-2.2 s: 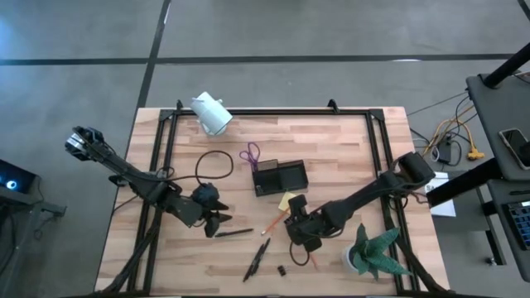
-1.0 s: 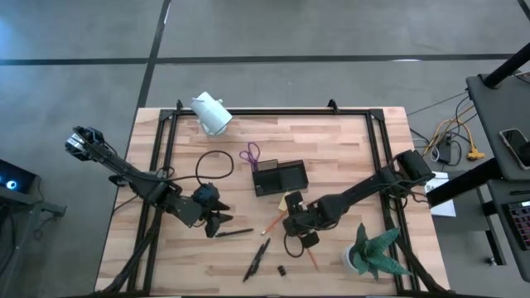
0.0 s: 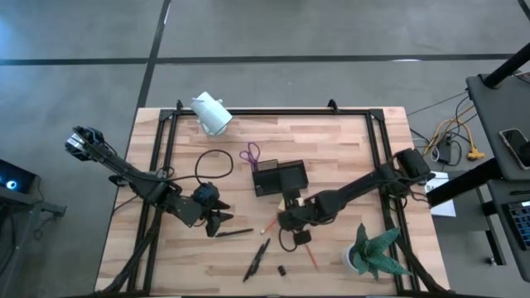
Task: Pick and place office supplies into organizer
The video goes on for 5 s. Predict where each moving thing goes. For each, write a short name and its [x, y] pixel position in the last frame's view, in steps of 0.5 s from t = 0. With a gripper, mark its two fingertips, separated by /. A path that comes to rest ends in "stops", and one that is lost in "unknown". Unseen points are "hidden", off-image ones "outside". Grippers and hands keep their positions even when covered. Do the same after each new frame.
robot's right gripper: [284, 217]/[283, 216] [284, 211]/[284, 211] [290, 225]/[288, 217] [288, 226]/[286, 217] [286, 226]/[284, 218] [286, 222]/[285, 217] [285, 220]/[285, 218] [287, 218]/[287, 217] [281, 215]/[281, 215] [269, 189]/[269, 188] [270, 184]/[270, 184]

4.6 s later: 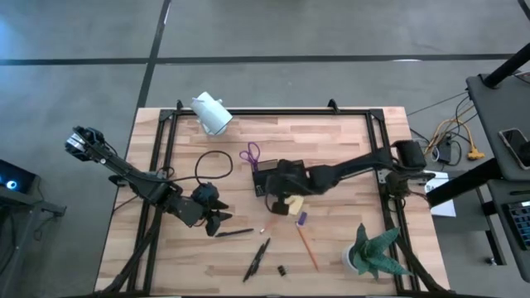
robot's right gripper: [269, 188]/[269, 188] [270, 181]/[270, 181] [271, 184]/[273, 180] [283, 213]/[281, 203] [300, 264]/[292, 257] [291, 274]/[283, 268] [286, 268]/[279, 264] [286, 262]/[281, 259] [288, 273]/[287, 265] [284, 268]/[286, 261] [283, 270]/[285, 263]

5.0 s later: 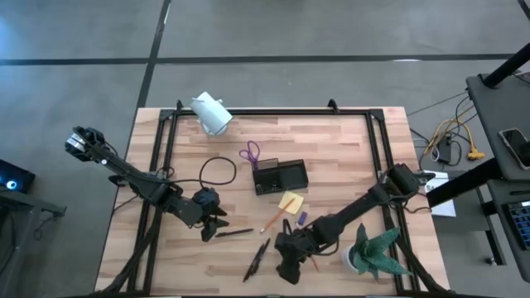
robot's left gripper: [227, 215]/[228, 224] [227, 215]/[228, 224] [227, 215]/[228, 224] [227, 216]/[228, 224] [227, 216]/[228, 225] [227, 216]/[228, 225] [230, 213]/[232, 221] [232, 205]/[234, 213] [233, 200]/[236, 208] stops
robot's right gripper: [283, 270]/[285, 263] [283, 274]/[285, 267] [281, 270]/[284, 265] [282, 269]/[284, 264] [283, 265]/[283, 264] [275, 239]/[275, 239] [270, 189]/[270, 189] [269, 180]/[269, 180] [266, 186]/[266, 185] [257, 195]/[261, 187] [276, 224]/[273, 214]

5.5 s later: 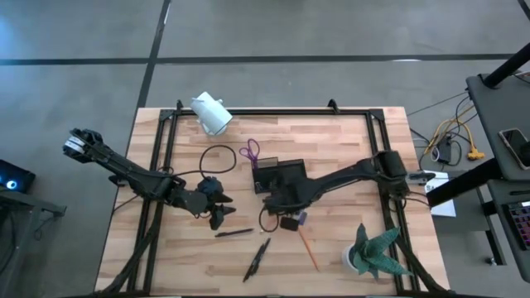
robot's left gripper: [233, 201]/[235, 209] [233, 201]/[235, 209] [233, 200]/[235, 208] [233, 200]/[235, 208] [233, 200]/[235, 208] [238, 205]/[239, 214] [256, 223]/[258, 231] [265, 226]/[270, 234] [265, 230]/[271, 238] [264, 227]/[270, 234] [267, 227]/[271, 232]

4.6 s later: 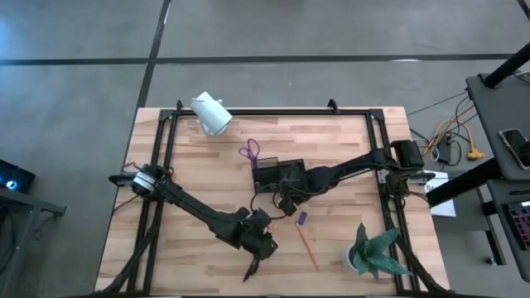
orange pencil: [281, 216] [281, 216] [281, 216] [280, 215] [274, 210] [258, 191] [247, 174] hidden hidden hidden hidden
robot's left gripper: [264, 226]/[270, 233] [267, 228]/[271, 232] [268, 227]/[271, 231] [268, 228]/[270, 230] [262, 229]/[262, 230] [234, 194]/[235, 194] [230, 165]/[230, 166] [232, 150]/[232, 151] [238, 153]/[238, 153] [248, 151]/[244, 157] [228, 171]/[232, 182]
robot's right gripper: [293, 198]/[293, 197] [293, 198]/[293, 197] [293, 198]/[293, 197] [293, 198]/[293, 197] [289, 193]/[289, 193] [302, 170]/[302, 170] [303, 170]/[303, 170] [307, 177]/[307, 177] [309, 178]/[309, 178] [309, 182]/[311, 181] [311, 212]/[314, 208]

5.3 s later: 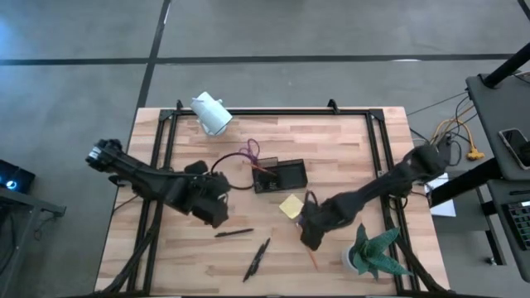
orange pencil: [307, 247] [304, 247] [296, 248] [296, 248] [295, 247] [294, 247] [294, 247] [294, 247] [291, 248] stops
robot's left gripper: [220, 184]/[225, 195] [217, 196]/[222, 207] [217, 197]/[222, 208] [213, 201]/[218, 211] [217, 203]/[222, 213] [240, 217]/[243, 228] [251, 221]/[253, 231] [255, 224]/[257, 235] [260, 226]/[262, 236] stops
robot's right gripper: [312, 232]/[315, 228] [298, 245]/[302, 239] [287, 231]/[291, 225] [278, 213]/[279, 211] [307, 249]/[307, 249] [312, 270]/[312, 270] [309, 278]/[309, 277] [306, 273]/[306, 273] stops

